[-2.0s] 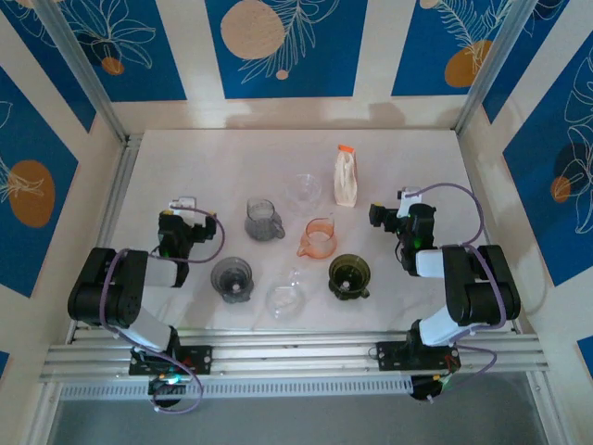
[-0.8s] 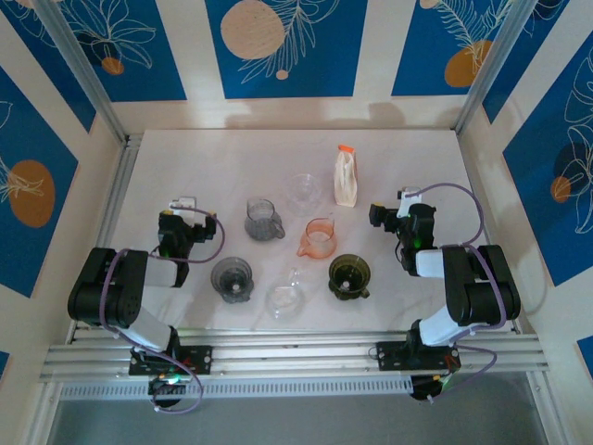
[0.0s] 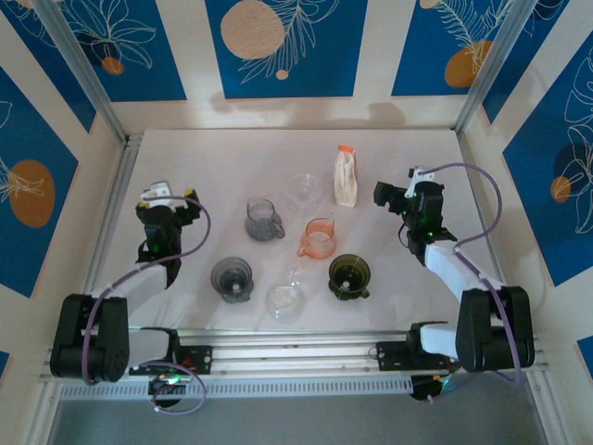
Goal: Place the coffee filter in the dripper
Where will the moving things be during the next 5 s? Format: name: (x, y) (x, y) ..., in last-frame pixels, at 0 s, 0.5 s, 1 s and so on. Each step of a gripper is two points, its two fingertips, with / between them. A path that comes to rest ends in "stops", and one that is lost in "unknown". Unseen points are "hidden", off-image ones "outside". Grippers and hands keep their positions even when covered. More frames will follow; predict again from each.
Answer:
clear glass carafe: (285, 297) (285, 297) (285, 297) (285, 297) (285, 297) (287, 295) (293, 287) stops
robot's left gripper: (152, 200)/(186, 191) (150, 208)/(168, 185) (214, 215)/(235, 205) (249, 267)/(270, 269) (266, 301)/(285, 309) (272, 301)/(288, 307) (278, 283)/(297, 288) (250, 247)/(282, 256) (230, 254)/(262, 261) (228, 252)/(261, 260) (225, 251)/(258, 258)
robot's right gripper: (384, 184)/(416, 190) (392, 188)/(414, 206) (328, 209)/(354, 213) (306, 255)/(334, 248) (321, 253)/(351, 248) (327, 254)/(357, 250) (331, 252)/(361, 249) (319, 193)/(342, 197) (314, 188)/(329, 192) (316, 189)/(323, 192) (317, 188)/(317, 189)

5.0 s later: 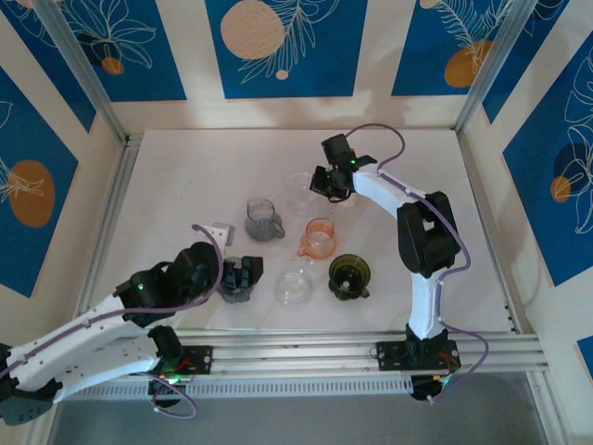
clear plastic dripper: (301, 192) (296, 218) (291, 245) (291, 262) stops
robot's left gripper: (225, 251)/(258, 258) (214, 250)/(248, 255) (204, 249)/(238, 253) (203, 253)/(237, 257) (204, 254)/(237, 258) (203, 255)/(237, 259) (204, 255)/(237, 259) (204, 255)/(238, 259) (204, 255)/(238, 259) (209, 254)/(242, 257) (212, 252)/(246, 257)
robot's right gripper: (317, 188)/(317, 188) (322, 170)/(323, 170) (311, 235)/(312, 236) (309, 253)/(309, 253) (307, 256)/(308, 256) (309, 255)/(310, 255) (308, 255)/(309, 254) (302, 256)/(313, 256) (308, 241)/(330, 241) (339, 184)/(350, 186) (344, 166)/(354, 168)

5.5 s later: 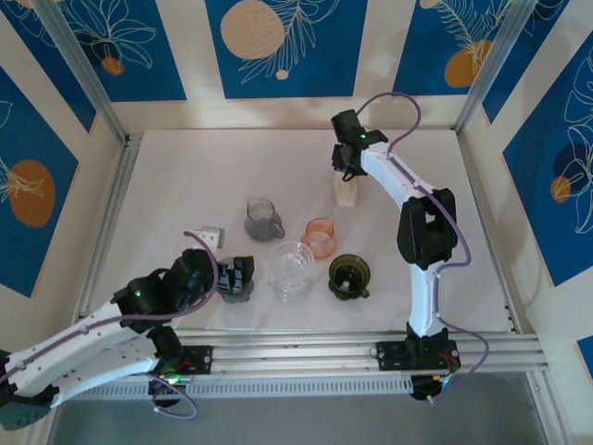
orange and white filter pack: (346, 176) (347, 177) (347, 177) (351, 180) (357, 179) (364, 178) stops
white paper coffee filter: (343, 176) (345, 177) (344, 177) (345, 177) (350, 178) (355, 179) (348, 196) (331, 223) (314, 250) (302, 255) (299, 252)
robot's right gripper: (344, 164)/(352, 166) (346, 167)/(353, 168) (349, 167)/(350, 168) (350, 158)/(350, 158) (359, 157)/(359, 157) (359, 170)/(359, 170) (351, 177)/(352, 177) (331, 236)/(332, 236) (313, 245)/(314, 245) (293, 246)/(293, 245) (272, 247)/(289, 239)

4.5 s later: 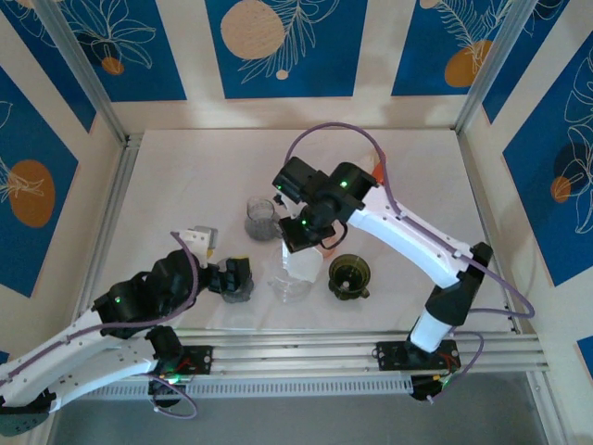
robot's left gripper: (213, 250)/(246, 257) (215, 251)/(248, 258) (215, 251)/(248, 258) (218, 249)/(252, 257) (220, 250)/(253, 258) (244, 247)/(272, 253) (257, 255)/(276, 259) (258, 258)/(276, 261) stops
robot's right gripper: (292, 246)/(293, 246) (272, 247)/(289, 239) (302, 237)/(323, 230) (306, 244)/(318, 240) (306, 245)/(306, 245) (309, 249)/(309, 249) (309, 249)/(309, 249) (309, 247)/(319, 242) (313, 252)/(313, 252) (300, 255)/(324, 245) (293, 254)/(319, 243)

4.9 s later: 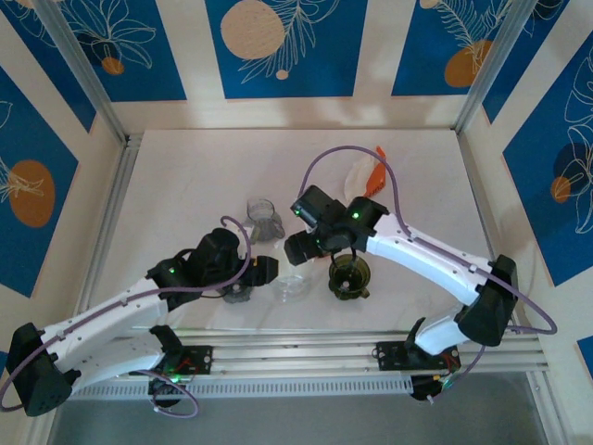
robot's right gripper: (295, 253)/(321, 242) (290, 260)/(316, 249) (292, 267)/(317, 256) (292, 268)/(317, 257) (292, 268)/(317, 257) (292, 269)/(316, 258) (291, 268)/(316, 257) (293, 261)/(319, 250) (300, 267)/(323, 257) (301, 266)/(327, 256) (305, 248)/(327, 241)

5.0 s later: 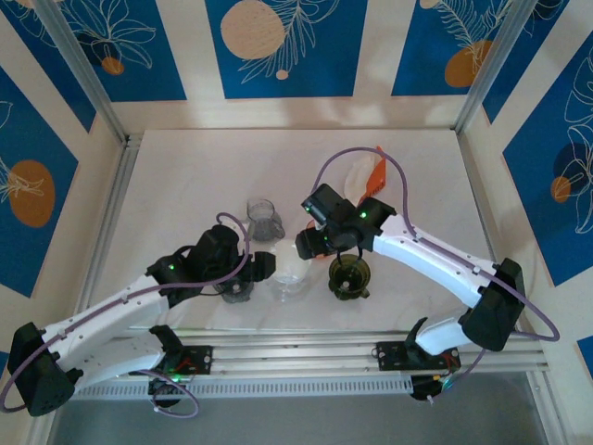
robot's left gripper: (251, 258)/(272, 260) (251, 258)/(273, 260) (250, 258)/(273, 260) (249, 253)/(275, 255) (243, 246)/(269, 249) (246, 254)/(271, 258) stops
robot's right gripper: (305, 248)/(327, 241) (301, 251)/(325, 243) (308, 261)/(331, 254) (303, 253)/(329, 245) (309, 248)/(329, 242) (307, 248)/(319, 244) (305, 247)/(315, 243) (298, 253)/(319, 245) (288, 259)/(311, 250) (290, 263)/(311, 254) (291, 267)/(310, 258)

